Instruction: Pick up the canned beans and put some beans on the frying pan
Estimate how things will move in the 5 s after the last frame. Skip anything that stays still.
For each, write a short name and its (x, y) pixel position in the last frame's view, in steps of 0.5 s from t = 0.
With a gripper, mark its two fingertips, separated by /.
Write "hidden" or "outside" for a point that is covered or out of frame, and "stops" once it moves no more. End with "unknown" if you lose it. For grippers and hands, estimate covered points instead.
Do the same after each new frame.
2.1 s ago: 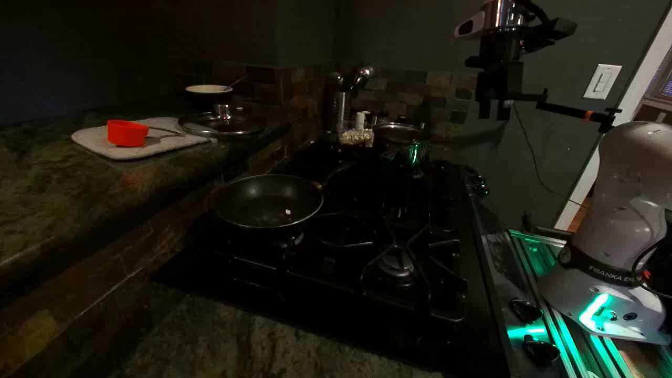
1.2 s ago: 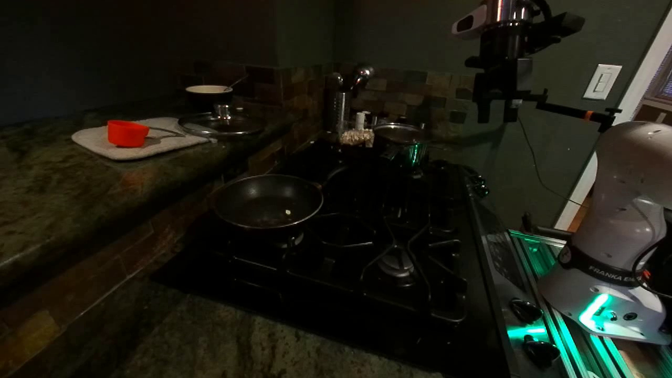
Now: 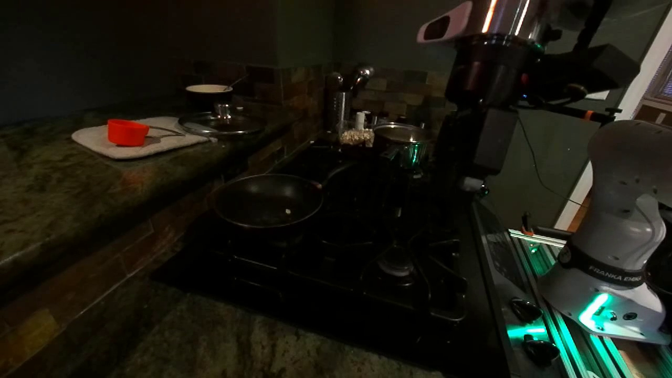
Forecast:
gripper: (434, 193)/(454, 211) (403, 224)/(408, 251) (402, 220)/(407, 246) (383, 238)/(375, 283) (322, 278)/(281, 335) (266, 330)/outside (229, 367)/outside (199, 353)/outside (201, 354)/outside (204, 360)/outside (200, 367)/outside

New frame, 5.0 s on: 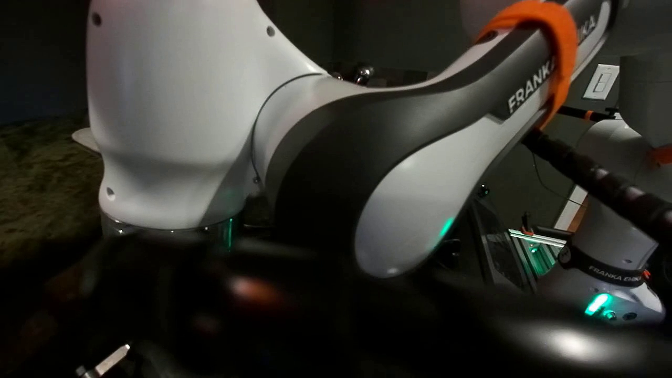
open orange can of beans with foil lid: hidden hidden (163, 367) (182, 335) (191, 324) stops
gripper: (200, 367)/outside (194, 350)/(160, 376) (209, 316)/(181, 333) (233, 284)/(209, 297) (260, 257)/(238, 267) (264, 248)/(215, 282) (282, 248)/(267, 297) (274, 230)/(278, 276) (274, 231)/(278, 276) (274, 230)/(277, 276) (239, 245)/(242, 293)

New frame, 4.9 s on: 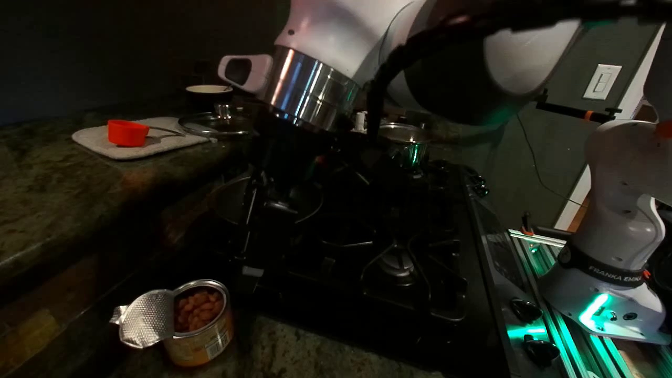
open orange can of beans with foil lid: (192, 322) (192, 322) (192, 322) (192, 322) (192, 322) (192, 322) (189, 325) (185, 327) (182, 329) (179, 327) (197, 289)
gripper: (241, 239)/(242, 285) (250, 278)/(267, 332) (257, 271)/(276, 323) (260, 284)/(278, 337) (243, 291)/(257, 350) (227, 284)/(230, 343) (217, 291)/(214, 353) (208, 288)/(197, 349) (197, 296)/(181, 356) (196, 294)/(179, 353) (206, 255)/(193, 313)

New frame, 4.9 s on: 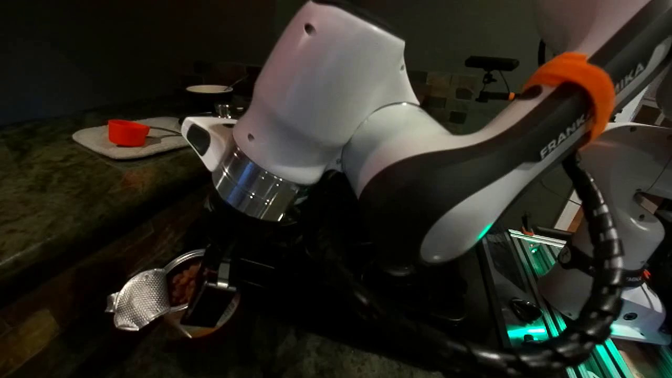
open orange can of beans with foil lid: (194, 294) (216, 257) (226, 214) (243, 198) (258, 191) (267, 185) (276, 179) (284, 173) (282, 170) (275, 168) (271, 169)
gripper: (204, 260)/(191, 318) (224, 223)/(212, 273) (236, 184)/(216, 216) (256, 177)/(232, 199) (274, 181)/(246, 192) (280, 178)/(250, 185) (286, 177)/(256, 183) (302, 168)/(272, 170) (302, 171)/(269, 169) (294, 174)/(257, 166) (293, 172)/(255, 159)

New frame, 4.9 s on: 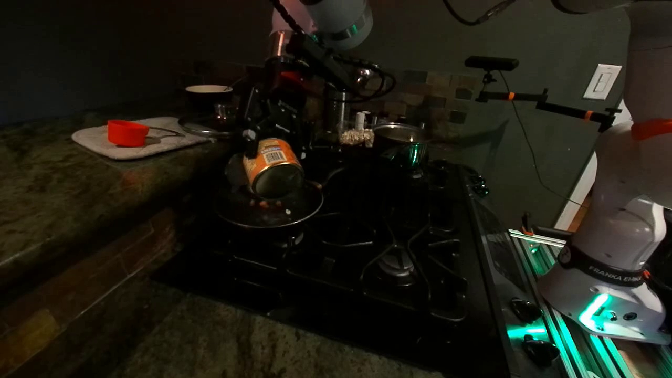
open orange can of beans with foil lid: (271, 168) (272, 171) (282, 170) (277, 172) (267, 181) (260, 164) (278, 167) (277, 169) (276, 177) (281, 271) (220, 323)
gripper: (293, 172)/(255, 160) (294, 175)/(255, 162) (306, 174)/(266, 159) (299, 176)/(261, 162) (285, 177)/(253, 175) (272, 157)/(246, 158) (285, 155)/(277, 163) (277, 155)/(290, 158) (274, 161)/(293, 163) (273, 235)/(312, 261) (223, 281)/(250, 339)

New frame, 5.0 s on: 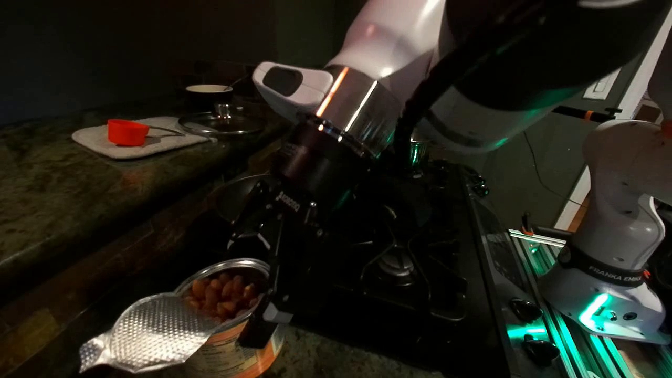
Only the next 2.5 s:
open orange can of beans with foil lid: (220, 323) (209, 352) (195, 371) (189, 377) stops
gripper: (223, 281)/(250, 339) (210, 317)/outside (199, 355)/outside (173, 357)/outside (187, 299)/(193, 369) (291, 205)/(301, 241)

